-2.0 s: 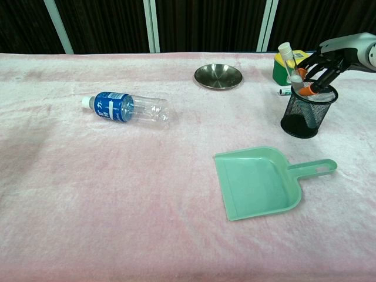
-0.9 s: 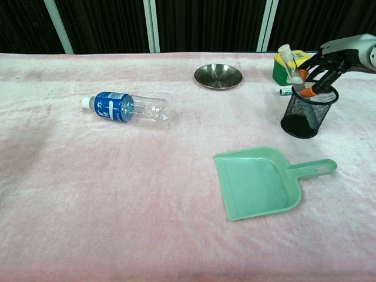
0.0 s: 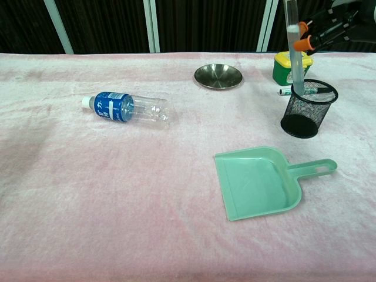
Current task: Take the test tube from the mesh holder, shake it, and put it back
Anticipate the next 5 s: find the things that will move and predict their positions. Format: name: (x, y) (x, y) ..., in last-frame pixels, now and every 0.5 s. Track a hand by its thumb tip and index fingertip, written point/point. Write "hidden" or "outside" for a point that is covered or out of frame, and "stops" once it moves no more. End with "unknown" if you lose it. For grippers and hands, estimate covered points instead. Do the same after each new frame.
clear test tube with white stopper: (294, 41) (273, 4) hidden (312, 9) (298, 8) hidden hidden (320, 7) (286, 8) hidden hidden

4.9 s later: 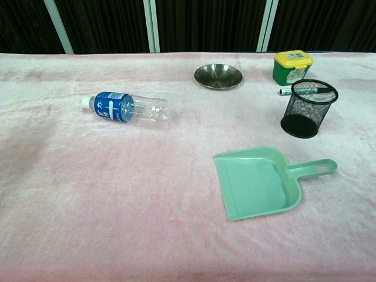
clear test tube with white stopper: hidden (309, 8) (341, 9) (351, 9) (276, 4) (283, 1) hidden (335, 9) hidden (325, 15) (325, 30)
robot hand with orange fingertips: outside outside (345, 1)/(351, 0) outside outside outside outside outside outside outside (324, 29)/(331, 7)

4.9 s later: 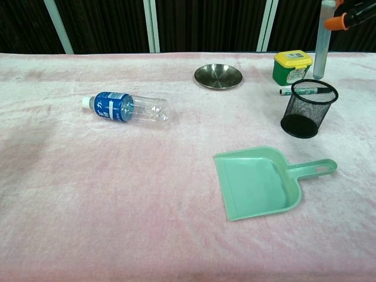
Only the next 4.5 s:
clear test tube with white stopper: (325, 26) (324, 43) (321, 60) (315, 74) (312, 81) (309, 86) (302, 86) stops
robot hand with orange fingertips: (325, 24)/(332, 2) (323, 48)/(328, 26) (320, 70)/(324, 49) (314, 82)/(318, 62) (311, 88)/(315, 69) (309, 93)/(313, 74) (310, 94)/(306, 80) (322, 71)/(313, 59) outside outside

